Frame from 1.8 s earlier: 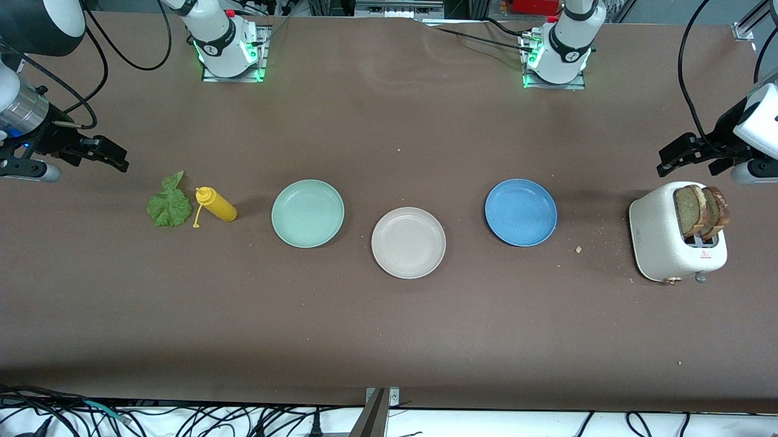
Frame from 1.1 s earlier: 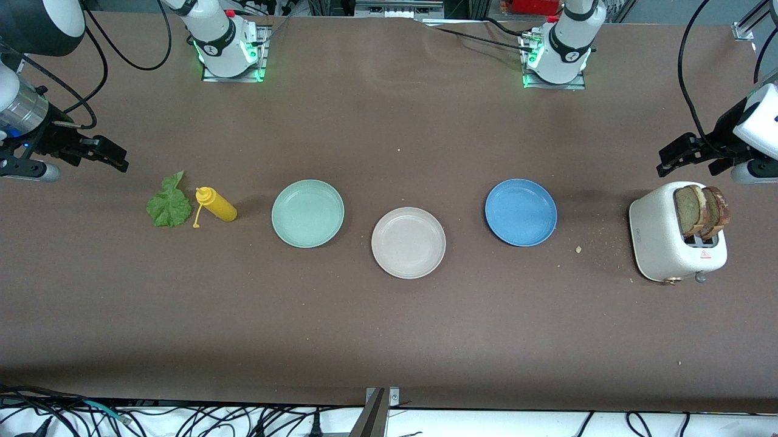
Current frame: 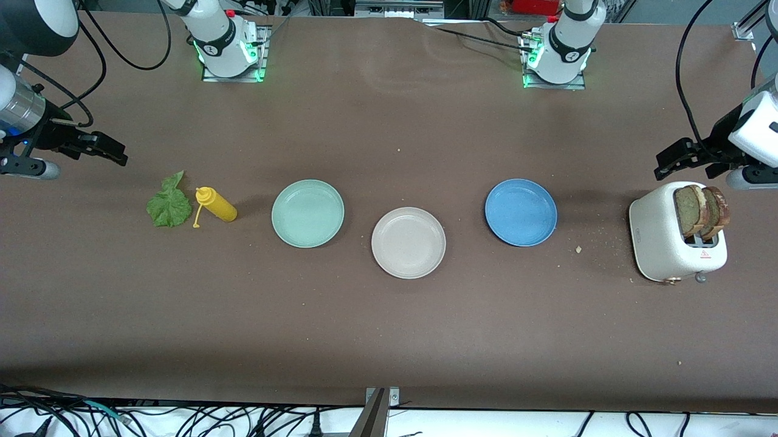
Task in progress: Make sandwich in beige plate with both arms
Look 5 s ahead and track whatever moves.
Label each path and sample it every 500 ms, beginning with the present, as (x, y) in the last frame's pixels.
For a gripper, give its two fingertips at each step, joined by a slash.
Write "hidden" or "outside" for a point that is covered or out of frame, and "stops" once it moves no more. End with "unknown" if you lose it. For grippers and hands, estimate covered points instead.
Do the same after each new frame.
bread slice: (690, 211) (690, 211) (690, 211) (690, 211) (690, 211) (690, 211) (692, 209) (676, 206) (647, 203) (622, 202) (600, 202)
robot's left gripper: (658, 175)/(706, 173) (652, 188)/(698, 186) (650, 204)/(693, 201) (672, 208)/(714, 209) (674, 212)/(715, 214) (674, 215)/(701, 217) (691, 211)/(696, 212) (704, 200)/(708, 201) (658, 200)/(661, 201) (621, 200)/(624, 201) (603, 200)/(606, 201)
robot's right gripper: (80, 156)/(122, 162) (87, 157)/(128, 156) (91, 168)/(128, 150) (117, 178)/(144, 150) (138, 195)/(152, 163) (155, 211)/(165, 178) (167, 226)/(178, 194) (185, 228)/(193, 196) (199, 230)/(207, 198) (204, 226)/(211, 195) (212, 221)/(219, 190)

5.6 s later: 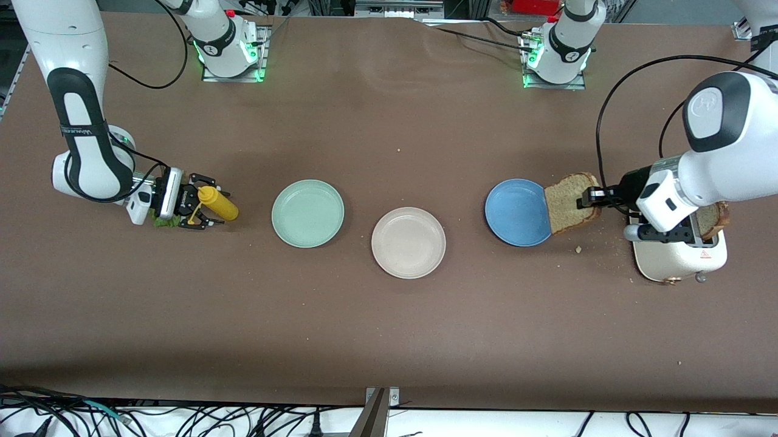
bread slice: (571, 203) (524, 194) (487, 197) (455, 200) (435, 214) (418, 227) (419, 236) (423, 242) (427, 248) stops
yellow mustard bottle: (218, 203) (219, 212) (224, 220) (224, 223) (222, 223) (223, 223) (244, 220) (264, 217) (281, 215) (297, 208) (316, 200)
robot's left gripper: (578, 203)/(581, 204) (530, 195)/(533, 196) (495, 199)/(497, 199) (463, 203)/(464, 204) (433, 217)/(434, 218) (426, 231)/(427, 232) (425, 236)/(429, 238) (424, 239)/(434, 245) (430, 249)/(441, 255) (455, 264)/(467, 270) (484, 266)/(500, 273)
robot's right gripper: (222, 221)/(228, 194) (231, 219)/(233, 211) (234, 227)/(236, 220) (233, 231)/(235, 223) (232, 228)/(234, 221) (222, 229)/(224, 222) (241, 223)/(242, 219) (249, 220)/(250, 216) (271, 214)/(272, 210) (284, 209)/(286, 206) (310, 203)/(312, 201)

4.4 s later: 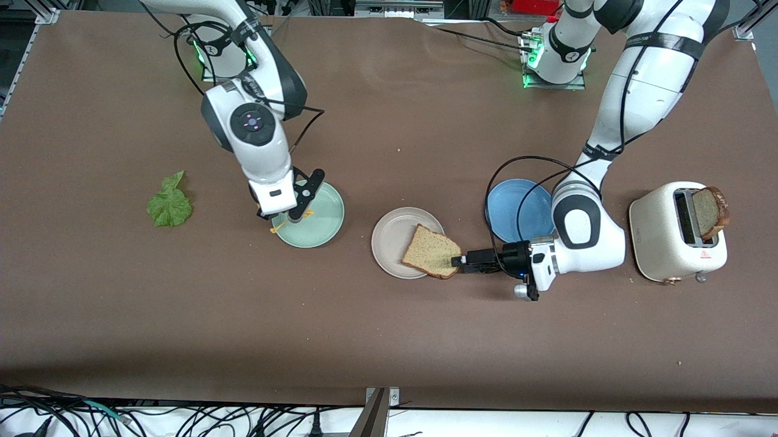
yellow mustard bottle: (294, 210) (313, 200) (332, 200) (349, 205) (365, 216) (362, 223) (349, 224) (336, 224) (290, 227) (234, 224) (201, 214)
robot's left gripper: (452, 262)/(463, 268) (477, 267)/(491, 274) (522, 261)/(545, 265) (589, 263)/(618, 267) (644, 261)/(678, 264) (665, 258)/(700, 260) (670, 256)/(706, 259) (674, 252)/(711, 255) (674, 226)/(717, 232) (660, 193)/(707, 203) (652, 172)/(700, 182)
robot's right gripper: (280, 211)/(282, 208) (306, 204)/(308, 201) (327, 205)/(328, 202) (344, 209)/(345, 207) (358, 223)/(359, 221) (358, 227)/(359, 226) (355, 231)/(356, 229) (335, 227)/(337, 225) (280, 224)/(282, 221) (230, 223)/(231, 219) (211, 216)/(212, 213)

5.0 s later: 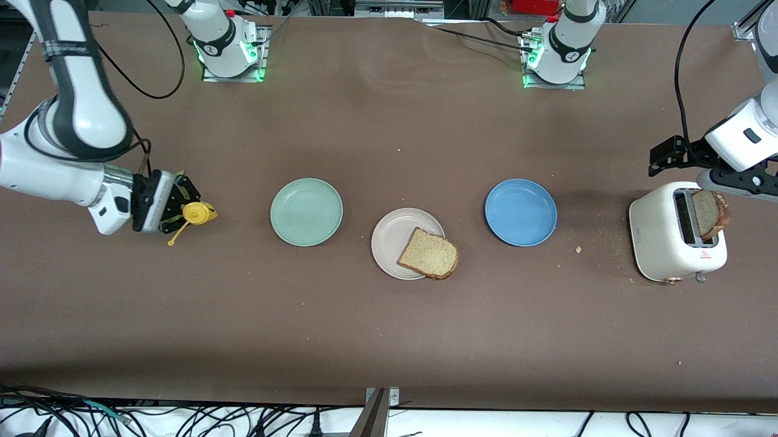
yellow mustard bottle: (199, 214) (199, 200) (211, 194) stops
robot's left gripper: (652, 172)/(700, 182) (654, 171)/(702, 179) (669, 173)/(717, 179) (674, 173)/(722, 179) (685, 181)/(733, 186) (691, 181)/(741, 186) (686, 178)/(735, 184) (682, 176)/(731, 183) (676, 174)/(725, 181) stops
robot's right gripper: (210, 215)/(211, 212) (211, 203)/(212, 200) (223, 197)/(224, 194) (225, 201)/(226, 198) (221, 207)/(226, 191) (196, 208)/(204, 182) (161, 192)/(175, 169) (145, 197)/(167, 178) (148, 207)/(170, 190) (157, 204)/(166, 196) (155, 199)/(157, 197)

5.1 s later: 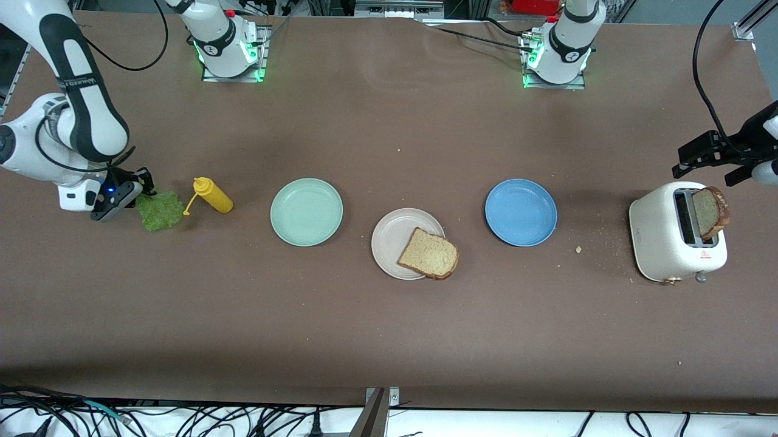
green lettuce leaf: (158, 208) (153, 196) (182, 192) (250, 207) (336, 231) (392, 250) (408, 261) (416, 268) stops
robot's right gripper: (153, 197)/(155, 195) (145, 184)/(147, 182) (169, 178)/(172, 176) (257, 192)/(260, 191) (351, 223)/(354, 224) (412, 243)/(414, 244) (422, 262)/(423, 264) (432, 260)/(433, 262) (424, 259)/(435, 268) (422, 246)/(440, 264) (370, 230)/(394, 252)

